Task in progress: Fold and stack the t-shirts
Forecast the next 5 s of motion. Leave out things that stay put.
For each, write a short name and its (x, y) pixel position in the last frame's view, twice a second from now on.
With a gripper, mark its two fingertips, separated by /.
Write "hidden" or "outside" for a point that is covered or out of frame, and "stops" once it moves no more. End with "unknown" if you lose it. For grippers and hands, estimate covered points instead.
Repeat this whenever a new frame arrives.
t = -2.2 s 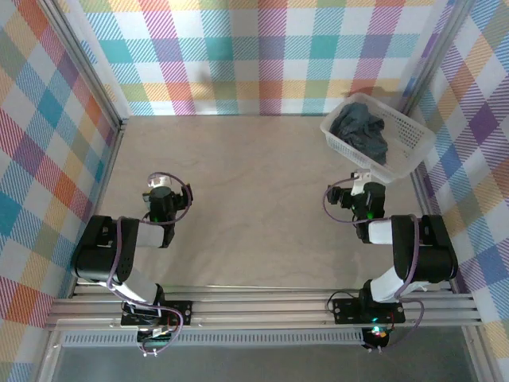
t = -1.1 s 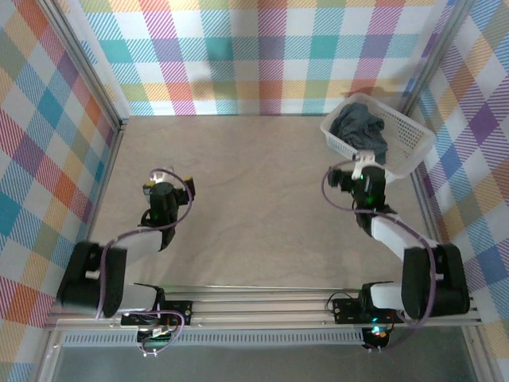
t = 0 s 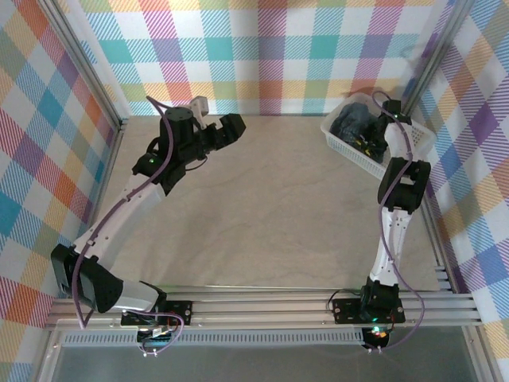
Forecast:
dark grey-blue t-shirt: (360, 133) (338, 114) (314, 92) (279, 102) (220, 193) (220, 193) (220, 193) (219, 192) (219, 191) (222, 185) (226, 163)
robot's left gripper: (223, 132)/(243, 122) (225, 135)/(245, 125) (218, 138)/(241, 128) (177, 141)/(204, 127) (162, 157)/(190, 143) (201, 195)/(221, 188) (222, 179)/(240, 183) (217, 164)/(218, 164) (184, 157)/(184, 157) (169, 153)/(170, 153) (158, 126)/(159, 126)
robot's right gripper: (360, 144)/(365, 150) (371, 109)/(372, 109) (366, 31)/(367, 31) (267, 26)/(268, 26) (257, 128)/(271, 132) (282, 161)/(293, 166) (277, 171)/(287, 179) (277, 174)/(286, 181) (270, 172)/(278, 180) (274, 169)/(274, 170) (299, 110)/(299, 110)

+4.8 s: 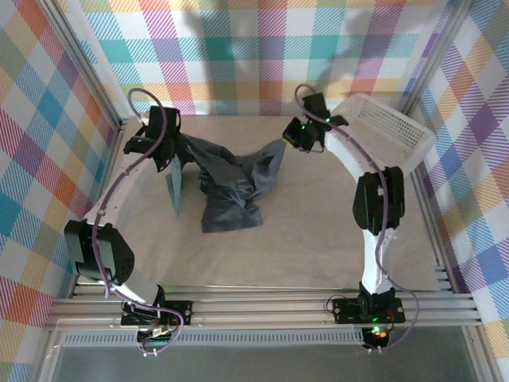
dark grey-blue t-shirt: (227, 178) (226, 146) (223, 150) (223, 169) (226, 173) (227, 173) (229, 168) (237, 163) (233, 126) (232, 156) (251, 201)
robot's left gripper: (166, 142)/(167, 142) (151, 110)/(152, 110) (123, 108)/(123, 107) (136, 98)/(138, 96) (170, 182)/(183, 172) (207, 234)/(219, 224) (204, 218)/(205, 218) (150, 137)/(150, 136) (113, 65)/(113, 65) (139, 148)/(139, 148) (171, 224)/(172, 224)
robot's right gripper: (286, 139)/(287, 139) (308, 98)/(308, 99) (344, 87)/(345, 87) (324, 97)/(324, 98) (306, 132)/(307, 132) (306, 135)/(306, 136) (306, 138)/(306, 138) (315, 98)/(315, 98) (333, 52)/(333, 52) (346, 163)/(346, 164) (337, 215)/(346, 225)

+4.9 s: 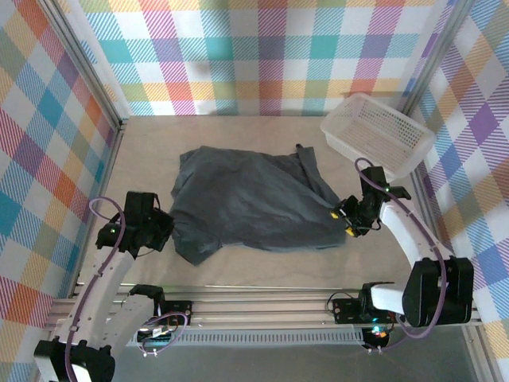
dark grey-blue t-shirt: (251, 201) (251, 201) (251, 199) (251, 196) (254, 197) (254, 197) (254, 197) (242, 164) (225, 144) (215, 146) (208, 125)
robot's left gripper: (171, 227)/(171, 227) (173, 221)/(174, 221) (174, 216)/(174, 215) (174, 213)/(174, 212) (174, 213)/(175, 213) (175, 213)/(175, 213) (175, 213)/(175, 212) (154, 152)/(154, 152) (82, 91)/(82, 91) (98, 47)/(98, 47) (86, 24)/(86, 24)
robot's right gripper: (336, 216)/(346, 228) (338, 225)/(346, 232) (338, 218)/(339, 218) (334, 188)/(334, 188) (345, 206)/(355, 215) (341, 231)/(348, 244) (344, 234)/(344, 235) (329, 126)/(329, 126) (357, 69)/(357, 69) (332, 39)/(332, 39) (324, 28)/(324, 28)

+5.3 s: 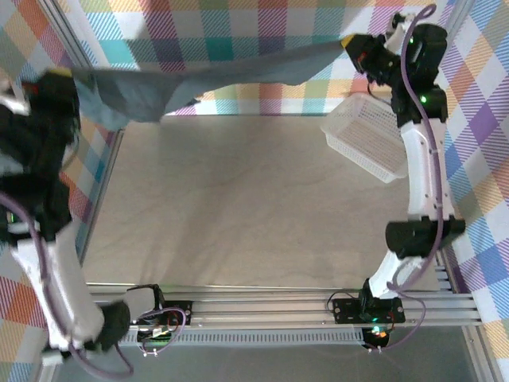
dark grey-blue t-shirt: (187, 85) (223, 162) (214, 173) (229, 178) (244, 189) (229, 193) (227, 193) (231, 192) stops
robot's left gripper: (66, 70)/(66, 69) (170, 229)/(173, 214) (170, 203)/(173, 197) (177, 202)/(180, 196) (204, 204)/(207, 199) (170, 206)/(175, 195) (161, 259)/(169, 249) (162, 271)/(170, 261) (166, 281)/(176, 270) (165, 286)/(175, 276) (176, 276)/(182, 269)
robot's right gripper: (344, 42)/(345, 42) (333, 174)/(341, 183) (292, 168)/(300, 172) (294, 176)/(300, 179) (324, 197)/(330, 202) (298, 185)/(305, 190) (303, 201)/(313, 207) (292, 201)/(301, 207) (307, 189)/(316, 195) (305, 181)/(315, 187) (307, 190)/(317, 198)

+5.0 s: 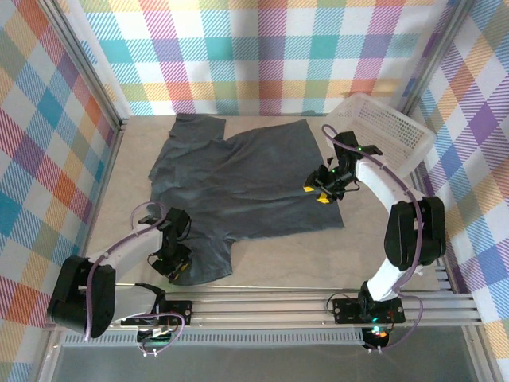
dark grey-blue t-shirt: (235, 192) (235, 192) (235, 192) (235, 192) (235, 192) (234, 194) (235, 190) (236, 181) (236, 174) stops
robot's left gripper: (176, 276)/(182, 269) (183, 269)/(183, 269) (174, 267)/(174, 267) (174, 269)/(174, 269) (176, 270)/(176, 269) (171, 276)/(171, 276) (180, 242)/(180, 242) (171, 189)/(171, 189) (163, 184)/(163, 184) (163, 181)/(164, 181) (162, 177)/(163, 176)
robot's right gripper: (307, 190)/(317, 198) (309, 193)/(319, 200) (334, 218)/(341, 228) (338, 224)/(344, 234) (339, 231)/(341, 234) (342, 229)/(342, 229) (340, 217)/(340, 217) (335, 187)/(335, 188) (328, 175)/(329, 175) stops

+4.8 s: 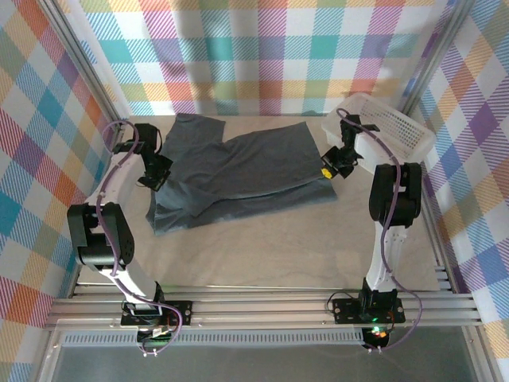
dark grey-blue t-shirt: (235, 173) (235, 173) (235, 173) (236, 174) (237, 180) (238, 186) stops
robot's left gripper: (163, 179)/(163, 179) (163, 178)/(163, 178) (156, 197)/(162, 188) (168, 221)/(170, 218) (161, 223)/(162, 220) (149, 238)/(152, 232) (176, 225)/(183, 210) (191, 225)/(193, 217) (197, 203)/(197, 203) (206, 185)/(206, 185) (201, 182)/(209, 176)
robot's right gripper: (327, 174)/(327, 174) (324, 173)/(325, 173) (325, 163)/(334, 171) (317, 193)/(320, 195) (317, 196)/(321, 198) (318, 221)/(323, 224) (305, 191)/(316, 196) (296, 189)/(307, 194) stops

